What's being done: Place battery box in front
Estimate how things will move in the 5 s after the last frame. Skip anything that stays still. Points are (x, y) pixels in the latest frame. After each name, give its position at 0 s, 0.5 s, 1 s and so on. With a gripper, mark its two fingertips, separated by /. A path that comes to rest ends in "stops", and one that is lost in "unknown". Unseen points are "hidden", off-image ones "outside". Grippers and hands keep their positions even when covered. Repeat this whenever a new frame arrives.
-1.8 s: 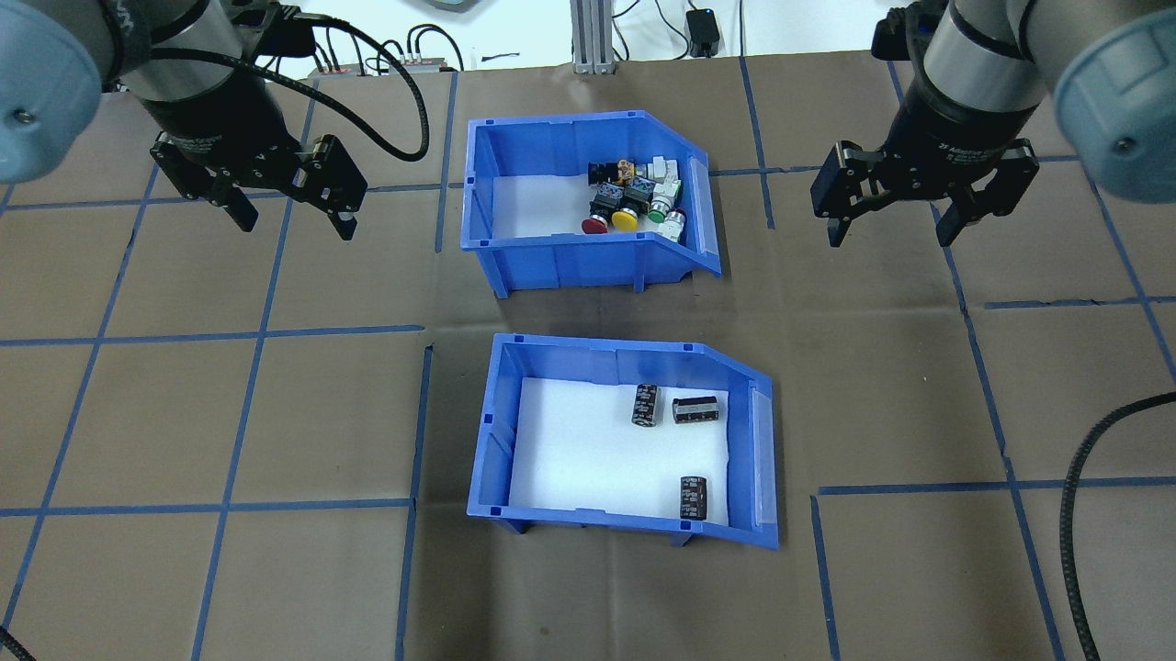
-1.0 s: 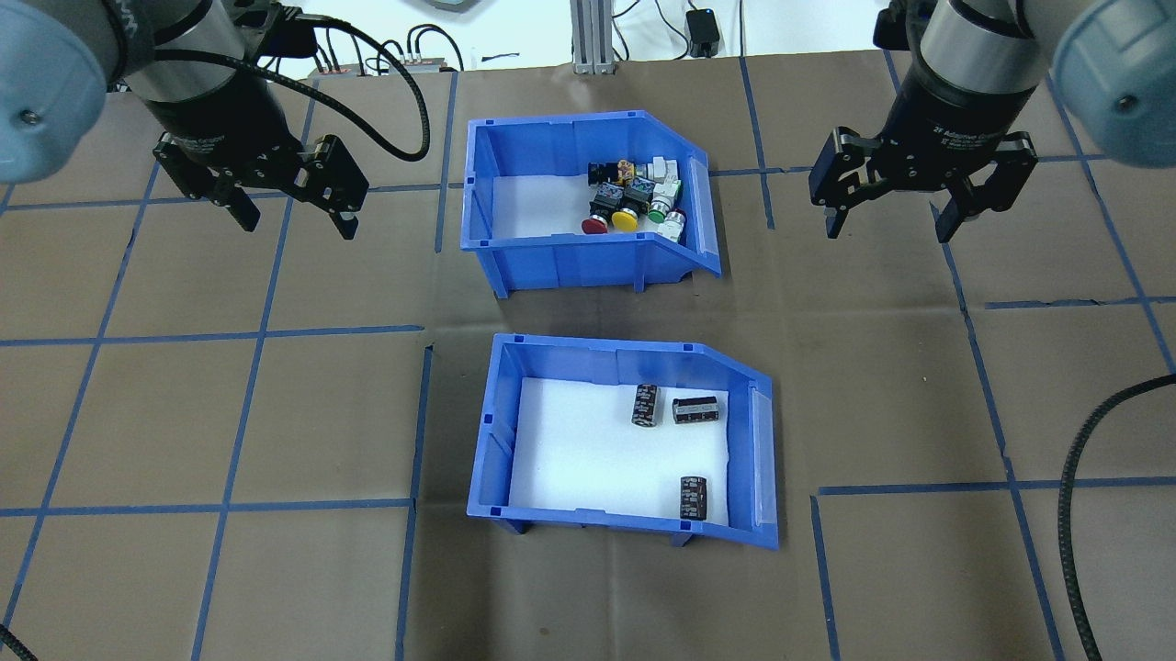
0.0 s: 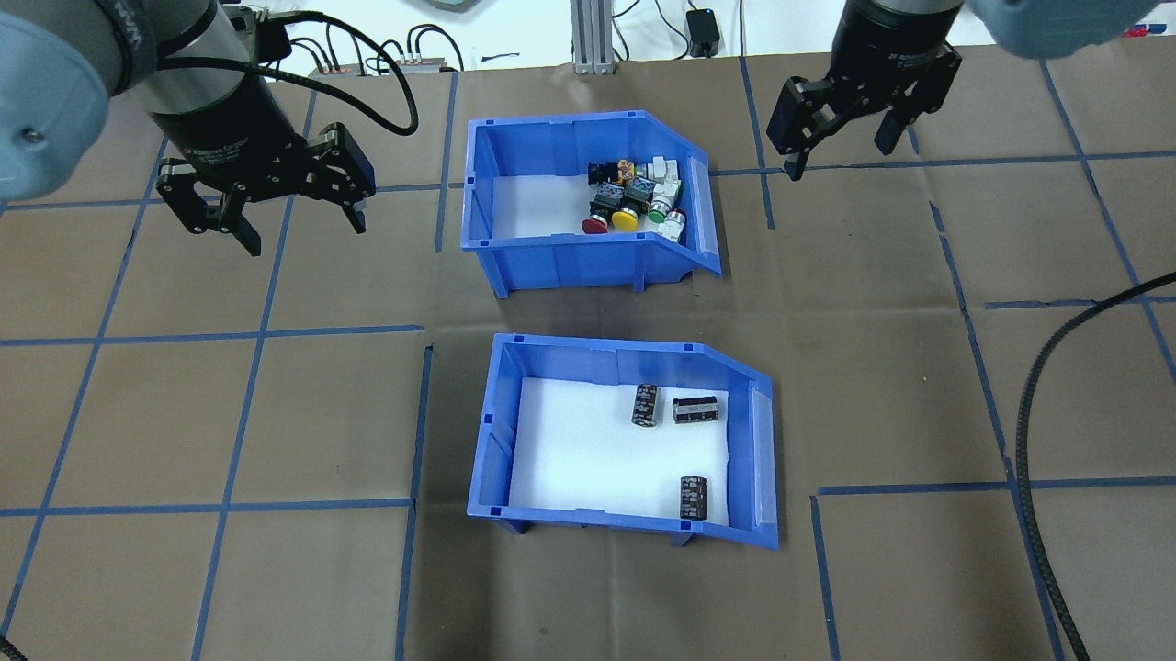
blue bin with batteries: (623, 439) (623, 439) (623, 439) (623, 439) (623, 439) (623, 439) (623, 439) (623, 438) (615, 415) (556, 358) (503, 264)
blue bin with push buttons: (588, 202) (588, 202) (588, 202) (588, 202) (588, 202) (588, 202) (589, 201) (599, 187) (695, 125) (851, 98) (946, 156)
robot's left gripper: (261, 246)/(357, 226) (295, 319)/(384, 271) (355, 487)/(419, 405) (468, 568)/(489, 472) (558, 558)/(559, 468) (586, 542)/(585, 459) (586, 552)/(587, 476) (593, 516)/(593, 516) (600, 493)/(600, 493) (505, 423)/(505, 423) (451, 320)/(451, 320)
robot's right gripper: (793, 172)/(878, 149) (703, 130)/(761, 85) (612, 164)/(640, 105) (554, 239)/(561, 178) (559, 265)/(561, 206) (569, 267)/(570, 241) (568, 248)/(568, 247) (585, 217)/(585, 217) (696, 151)/(696, 151) (867, 141)/(867, 141) (967, 210)/(967, 210)

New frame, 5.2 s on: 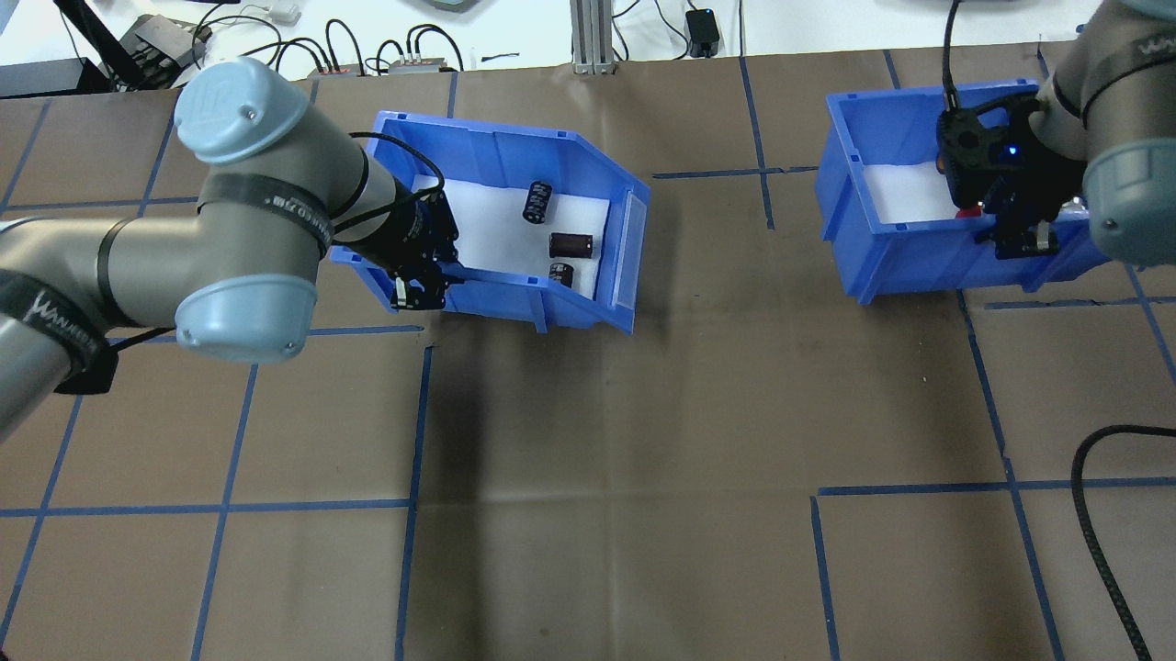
blue bin with batteries: (496, 222) (535, 185) (585, 167) (603, 162) stops
blue bin with push buttons: (967, 189) (982, 204) (978, 224) (969, 247) (912, 282) (836, 313) (772, 351) (701, 373) (671, 378) (664, 390) (660, 395)
robot's left gripper: (461, 280)/(461, 279) (543, 207)/(544, 201) (583, 191)/(584, 169) (590, 205)/(589, 181) (580, 207)/(580, 179) (462, 236)/(496, 186) (290, 226)/(378, 197) (214, 234)/(307, 241) (202, 231)/(293, 237) (238, 223)/(329, 225) (258, 222)/(351, 231)
robot's right gripper: (982, 238)/(982, 238) (1001, 267)/(1001, 267) (997, 284)/(997, 284) (990, 306)/(990, 306) (924, 343)/(924, 343) (825, 377)/(825, 377) (765, 419)/(765, 419) (688, 446)/(688, 446) (651, 452)/(651, 452) (651, 499)/(648, 416) (653, 486)/(651, 402)

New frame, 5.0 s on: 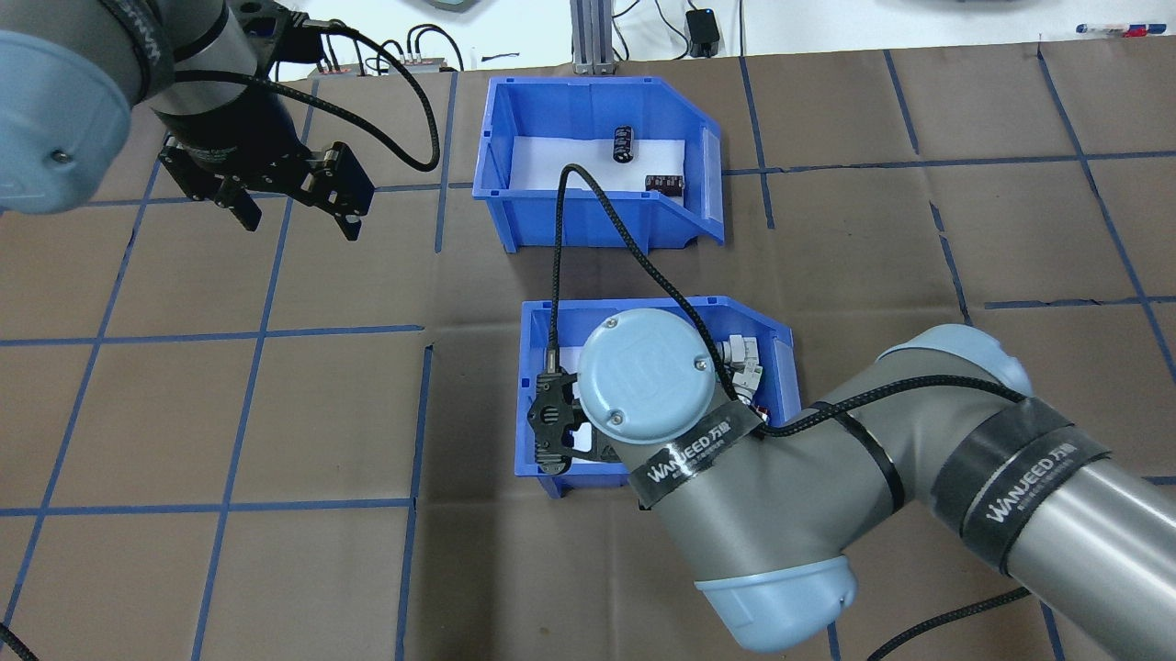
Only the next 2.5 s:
robot's right gripper: (655, 484)/(653, 399) (725, 410)/(740, 323) (780, 332)/(845, 278) (809, 257)/(900, 246) (833, 224)/(933, 230) (819, 220)/(916, 234)

